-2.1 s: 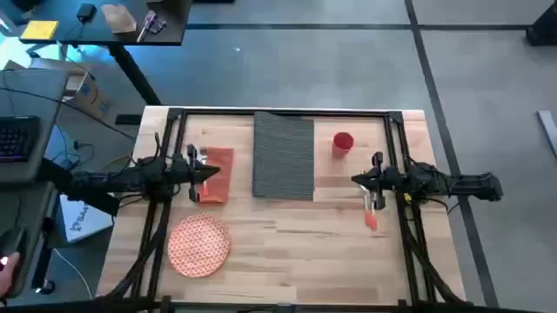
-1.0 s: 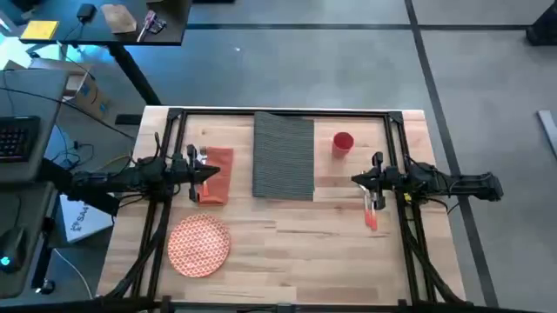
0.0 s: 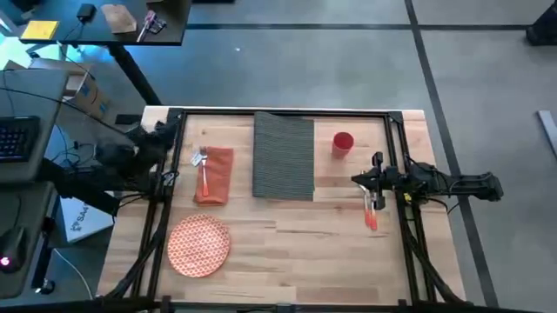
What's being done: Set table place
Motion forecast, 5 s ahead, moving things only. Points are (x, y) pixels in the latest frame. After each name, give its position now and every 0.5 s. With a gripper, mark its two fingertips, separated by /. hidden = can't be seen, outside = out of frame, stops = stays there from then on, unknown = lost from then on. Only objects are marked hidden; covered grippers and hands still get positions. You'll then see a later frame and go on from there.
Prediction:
fork with orange handle: (205, 172) (205, 172) (205, 172) (204, 173) (199, 174) (225, 178) (259, 182) (287, 183) (288, 183) (295, 187) (335, 204)
left gripper: (173, 119)/(180, 123) (191, 147)/(201, 150) (200, 162)/(213, 164) (198, 160)/(210, 162) (200, 162)/(205, 163) (228, 167)/(231, 168) (263, 170)/(265, 172) (293, 170)/(294, 173) (293, 171)/(295, 173) (291, 171)/(292, 175) (290, 172)/(286, 180)
right gripper: (351, 177)/(351, 180) (351, 177)/(351, 180) (351, 177)/(351, 180) (351, 177)/(351, 180) (351, 177)/(351, 180) (358, 164)/(359, 167) (356, 156)/(357, 159) (333, 159)/(332, 164) (305, 157)/(300, 167) (307, 169)/(306, 172) (338, 182)/(339, 184)

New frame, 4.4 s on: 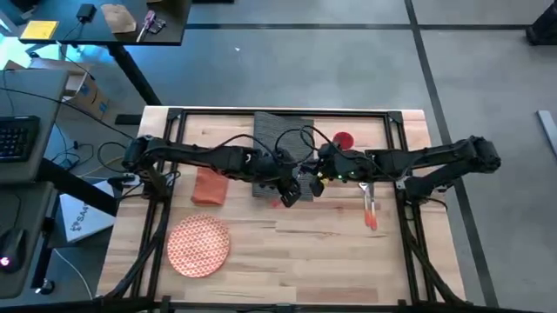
fork with orange handle: (286, 183) (327, 200) (368, 217) (382, 213) stops
orange cloth napkin: (212, 177) (212, 177) (212, 177) (212, 177) (212, 177) (212, 178) (219, 179) (236, 177) (259, 185) stops
left gripper: (292, 171)/(293, 174) (291, 172)/(288, 179) (290, 173)/(282, 184) (278, 176)/(269, 186) (246, 163)/(234, 171) (222, 166)/(220, 170) (217, 164)/(219, 165) (238, 154)/(237, 157) (257, 145)/(254, 152) (251, 173)/(247, 179) (247, 182)/(242, 188)
right gripper: (300, 166)/(299, 170) (332, 179)/(332, 182) (363, 192)/(366, 194) (363, 193)/(366, 196) (361, 183)/(369, 189) (352, 174)/(359, 183) (342, 166)/(346, 177) (329, 161)/(328, 172) (322, 152)/(318, 162) (300, 165)/(300, 175) (285, 174)/(286, 183)

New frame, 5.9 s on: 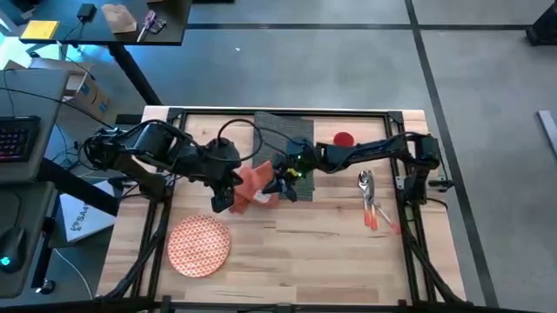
orange cloth napkin: (254, 186) (252, 186) (252, 186) (253, 187) (254, 187) (260, 186) (274, 164) (285, 154) (268, 162) (275, 158) (289, 151)
left gripper: (242, 178)/(238, 185) (241, 177)/(237, 184) (240, 177)/(236, 184) (239, 181)/(236, 188) (237, 178)/(234, 185) (231, 146)/(228, 152) (230, 123)/(227, 127) (233, 123)/(230, 128) (241, 138)/(239, 142) (264, 155)/(264, 161) (290, 172)/(292, 181)
right gripper: (265, 185)/(264, 192) (265, 192)/(263, 201) (266, 195)/(264, 204) (271, 192)/(270, 198) (272, 186)/(273, 189) (264, 162)/(264, 165) (288, 110)/(288, 113) (270, 149)/(270, 153) (264, 122)/(264, 125) (276, 103)/(276, 106) (290, 93)/(290, 96)

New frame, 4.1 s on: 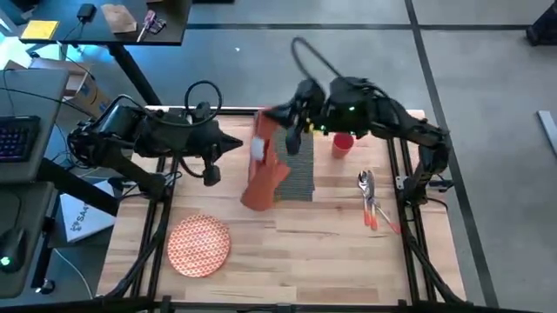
orange cloth napkin: (264, 163) (278, 156) (292, 150) (290, 146) (292, 146) (291, 148) (291, 149) (290, 148) (288, 162) (283, 203) (279, 234)
left gripper: (243, 142)/(241, 145) (269, 159)/(269, 165) (295, 176)/(298, 185) (282, 151)/(284, 163) (283, 143)/(286, 157) (282, 138)/(288, 154) (283, 138)/(290, 154) (281, 137)/(285, 148) (274, 143)/(277, 148) (264, 156)/(265, 160) (256, 169)/(257, 173)
right gripper: (264, 111)/(264, 115) (278, 101)/(278, 104) (293, 90)/(293, 94) (293, 92)/(293, 95) (294, 95)/(294, 98) (295, 98)/(295, 101) (295, 98)/(295, 102) (295, 100)/(295, 103) (300, 117)/(300, 121) (312, 156)/(313, 159) (322, 187)/(324, 190)

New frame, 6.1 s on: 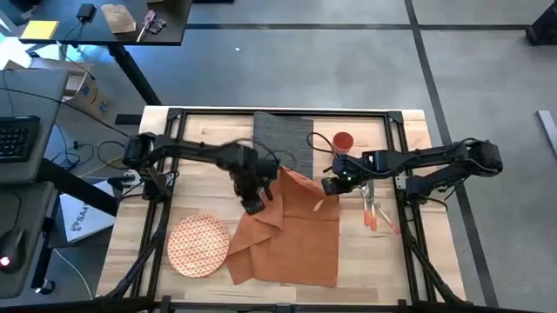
orange cloth napkin: (288, 230) (288, 230) (288, 233) (285, 231) (279, 211) (280, 205) (280, 205) (280, 205) (284, 208) (288, 213) (291, 218)
left gripper: (263, 194)/(272, 198) (268, 213)/(278, 208) (267, 217)/(272, 215) (258, 201)/(261, 202) (250, 157)/(253, 158) (250, 155)/(255, 155) (232, 194)/(239, 192) (215, 234)/(224, 228) (211, 253)/(220, 246) (218, 263)/(227, 257) (229, 278)/(237, 271)
right gripper: (332, 185)/(339, 190) (332, 188)/(339, 193) (334, 191)/(339, 195) (336, 194)/(339, 195) (335, 169)/(338, 171) (335, 167)/(339, 171) (336, 204)/(341, 210) (337, 241)/(342, 250) (341, 260)/(345, 266) (345, 264)/(348, 267) (347, 265)/(350, 268)

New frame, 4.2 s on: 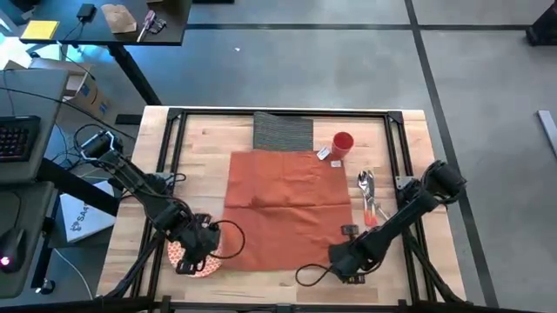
orange cloth napkin: (286, 210) (289, 215) (290, 220) (293, 230) (295, 225) (295, 216) (295, 211) (294, 207) (294, 206) (294, 206) (302, 216)
left gripper: (212, 255)/(221, 249) (223, 269)/(231, 263) (233, 281)/(238, 276) (234, 281)/(237, 279) (239, 239)/(242, 237) (244, 207)/(247, 205) (244, 198)/(248, 195) (245, 190)/(249, 186) (246, 201)/(253, 196) (248, 217)/(258, 211) (257, 219)/(263, 215)
right gripper: (344, 263)/(346, 266) (346, 264)/(349, 267) (348, 267)/(351, 269) (354, 271)/(356, 274) (348, 234)/(351, 237) (341, 203)/(345, 206) (339, 194)/(343, 197) (336, 185)/(341, 189) (343, 193)/(349, 198) (352, 206)/(359, 211) (339, 244)/(344, 247)

